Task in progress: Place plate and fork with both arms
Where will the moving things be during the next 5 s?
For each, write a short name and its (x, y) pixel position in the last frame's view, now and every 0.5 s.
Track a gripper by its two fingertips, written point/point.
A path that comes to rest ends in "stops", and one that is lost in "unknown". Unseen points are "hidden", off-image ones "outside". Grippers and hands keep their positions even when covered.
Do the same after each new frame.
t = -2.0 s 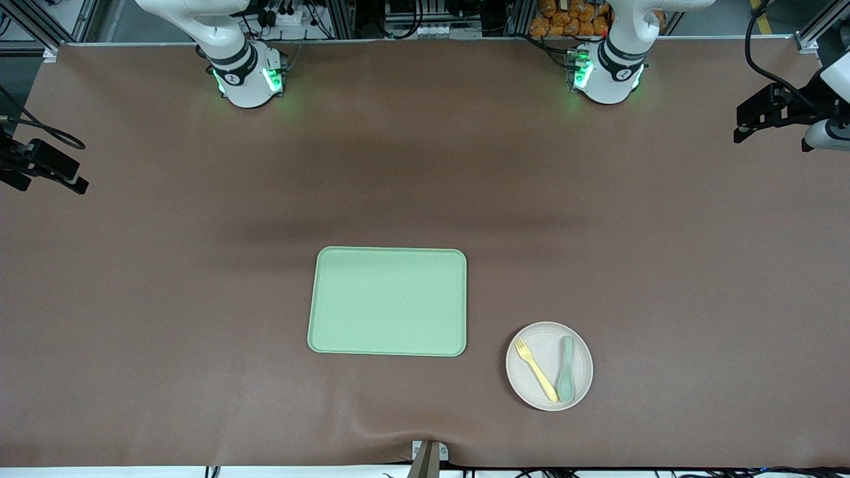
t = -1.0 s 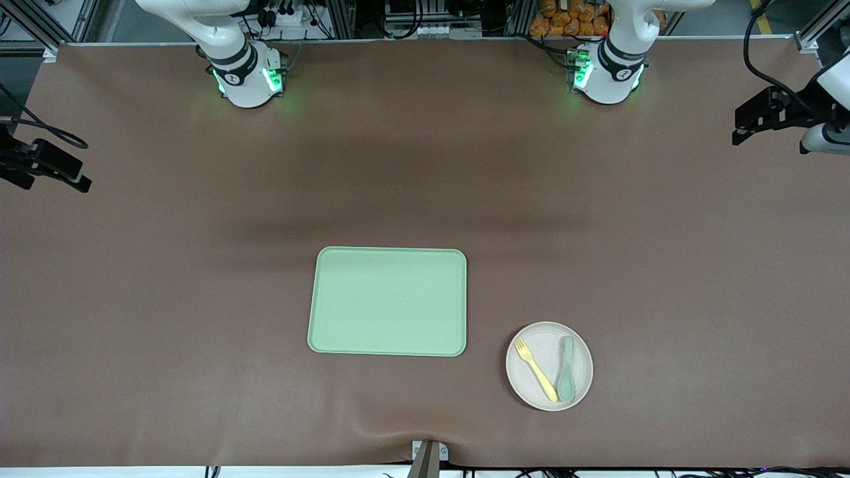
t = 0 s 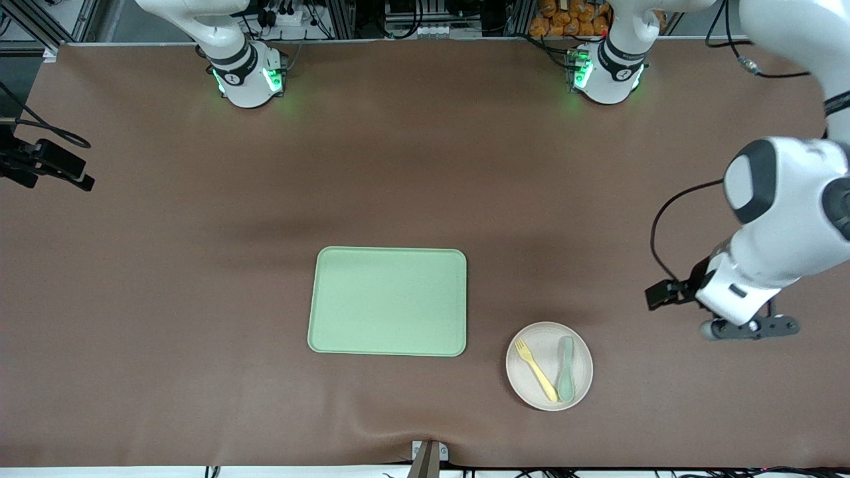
beige round plate: (549, 365) (549, 365) (549, 365) (549, 365) (549, 365) (551, 363) (548, 367) (521, 355) (481, 332) (442, 310) (414, 307)
yellow fork: (537, 370) (537, 370) (537, 370) (537, 370) (537, 370) (538, 366) (535, 369) (507, 357) (468, 334) (429, 311) (402, 309)
green spoon: (566, 369) (566, 369) (566, 369) (566, 369) (566, 369) (568, 368) (565, 372) (538, 361) (499, 339) (460, 318) (431, 314)
robot's left gripper: (652, 306)/(698, 303) (609, 347)/(651, 346) (594, 365)/(633, 365) (583, 364)/(620, 365) (580, 366)/(615, 368) (586, 368)/(595, 368) (587, 373)/(591, 373) (594, 370)/(596, 371) (557, 352)/(559, 352) (485, 320)/(487, 321) (447, 316)/(449, 317)
robot's right gripper: (38, 183)/(91, 186) (42, 184)/(95, 186) (47, 185)/(100, 186) (49, 187)/(101, 188) (50, 187)/(102, 189) (50, 187)/(102, 189) (51, 187)/(103, 189) (52, 187)/(104, 189) (54, 189)/(106, 191) (72, 208)/(121, 209) (88, 224)/(135, 225)

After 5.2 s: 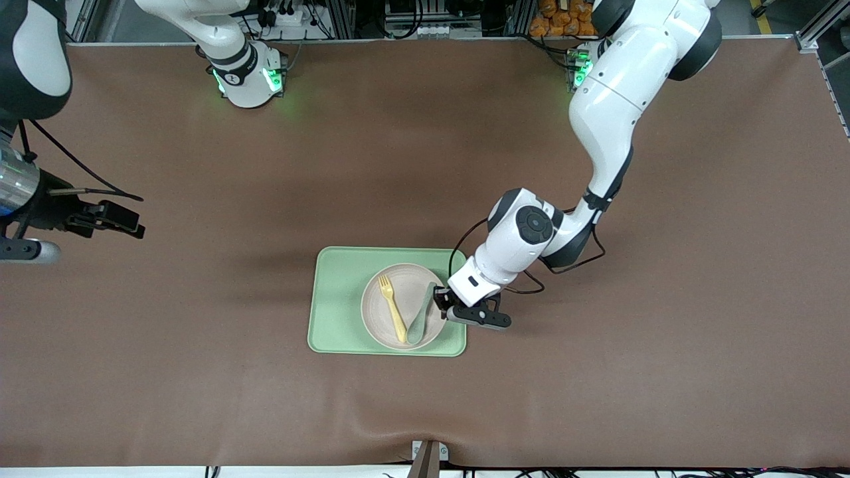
robot's left gripper: (442, 316)/(444, 316) (439, 318)/(441, 318) (434, 315)/(436, 316) (429, 312)/(431, 312) (419, 317)/(444, 323) (461, 331)/(501, 336) (542, 310)/(587, 313) (635, 253)/(687, 252) (677, 197)/(735, 197) (737, 146)/(799, 149) (736, 137)/(796, 141)
robot's right gripper: (94, 233)/(142, 233) (110, 251)/(156, 249) (140, 256)/(184, 253) (173, 258)/(217, 253) (190, 262)/(233, 257) (246, 284)/(290, 273) (298, 313)/(339, 299) (330, 320)/(366, 308) (343, 318)/(374, 307) (360, 316)/(384, 307) (367, 312)/(389, 303)

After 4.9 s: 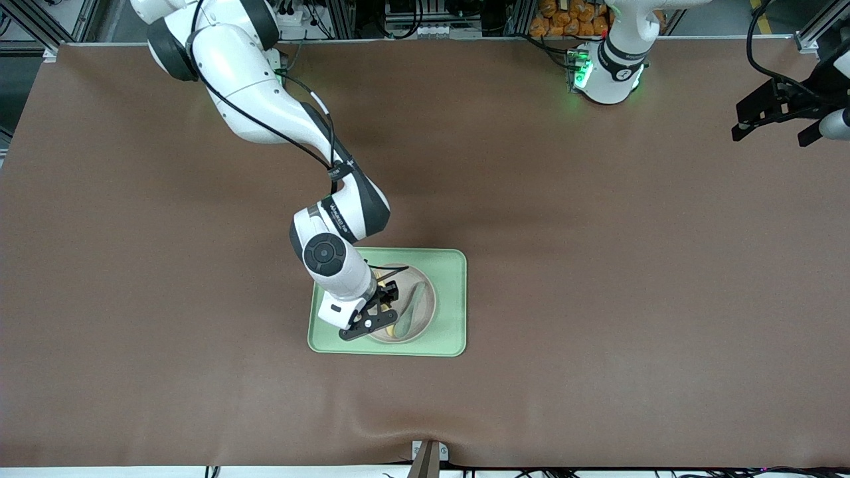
yellow fork: (384, 304) (384, 304) (384, 304) (384, 306) (367, 312) (318, 320) (306, 319) (331, 311) stops
robot's left gripper: (736, 137)/(797, 141) (733, 136)/(794, 141) (725, 137)/(785, 142) (724, 137)/(784, 142) (720, 136)/(780, 142) stops
robot's right gripper: (366, 312)/(388, 304) (373, 312)/(392, 304) (381, 309)/(387, 307) (380, 311)/(386, 309) (373, 314)/(379, 312) (311, 321)/(318, 320) (306, 323)/(312, 323) (324, 315)/(330, 314) (329, 309)/(336, 309) (302, 309)/(335, 309) (230, 295)/(272, 294)

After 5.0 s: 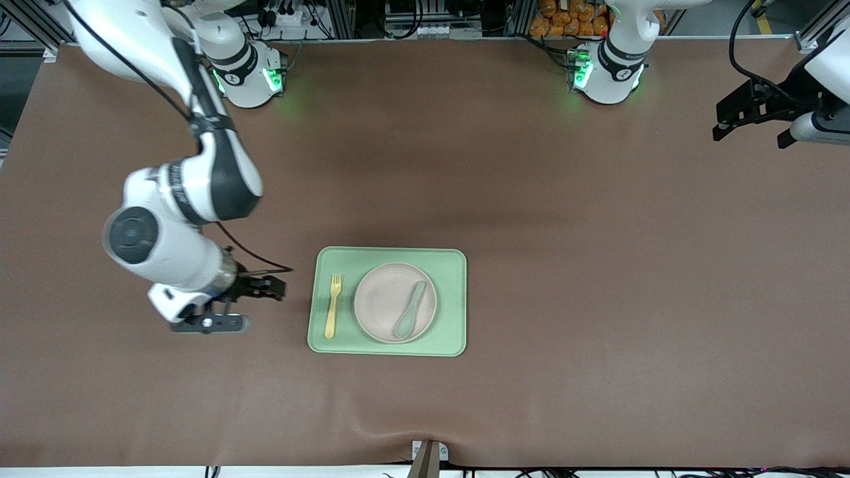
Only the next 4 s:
robot's left gripper: (717, 136)/(776, 143) (716, 136)/(776, 143) (714, 136)/(774, 143) (704, 129)/(765, 136) (690, 125)/(751, 135) (700, 127)/(761, 135) (704, 128)/(766, 136) (708, 127)/(770, 134) (713, 127)/(775, 134)
robot's right gripper: (239, 297)/(281, 296) (160, 259)/(206, 258) (120, 216)/(167, 217) (80, 198)/(129, 198) (54, 197)/(107, 194) (46, 202)/(102, 194) (53, 196)/(109, 188) (49, 192)/(105, 185) (47, 191)/(104, 185)

